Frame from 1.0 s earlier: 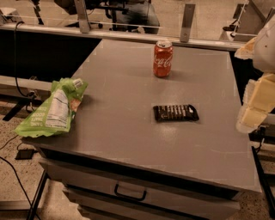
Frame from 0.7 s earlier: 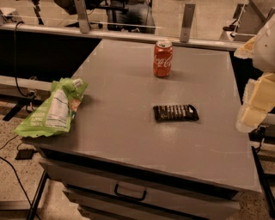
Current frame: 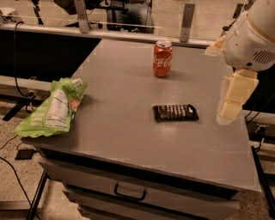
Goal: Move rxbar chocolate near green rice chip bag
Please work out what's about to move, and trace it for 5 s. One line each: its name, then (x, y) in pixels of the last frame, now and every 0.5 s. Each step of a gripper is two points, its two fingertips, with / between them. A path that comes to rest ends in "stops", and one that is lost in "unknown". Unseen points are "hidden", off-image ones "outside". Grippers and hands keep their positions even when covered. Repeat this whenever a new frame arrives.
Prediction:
black rxbar chocolate bar: (176, 113) (176, 113) (176, 113) (176, 114) (176, 114) (176, 113) (177, 111) (176, 105) (171, 87) (146, 79) (125, 76)
robot gripper: (223, 122)/(205, 53) (206, 128)/(188, 65) (196, 129)/(180, 78) (187, 129)/(176, 91) (179, 129)/(173, 104) (180, 125)/(173, 104) (180, 122)/(172, 103) (179, 113)/(171, 96) (174, 96)/(167, 77) (150, 89)/(142, 69) (130, 86)/(122, 66)

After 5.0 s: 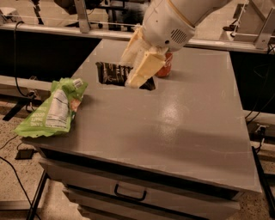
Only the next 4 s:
black rxbar chocolate bar: (125, 76) (122, 75) (117, 75) (110, 87) (104, 96) (100, 100) (102, 104) (103, 108) (103, 108)
robot gripper: (130, 86)/(122, 66) (127, 85)/(119, 65) (121, 84)/(114, 66) (113, 96)/(108, 79) (106, 104)/(102, 87) (102, 108)/(99, 91) (106, 114)/(100, 80) (114, 117)/(104, 66) (126, 106)/(110, 52)

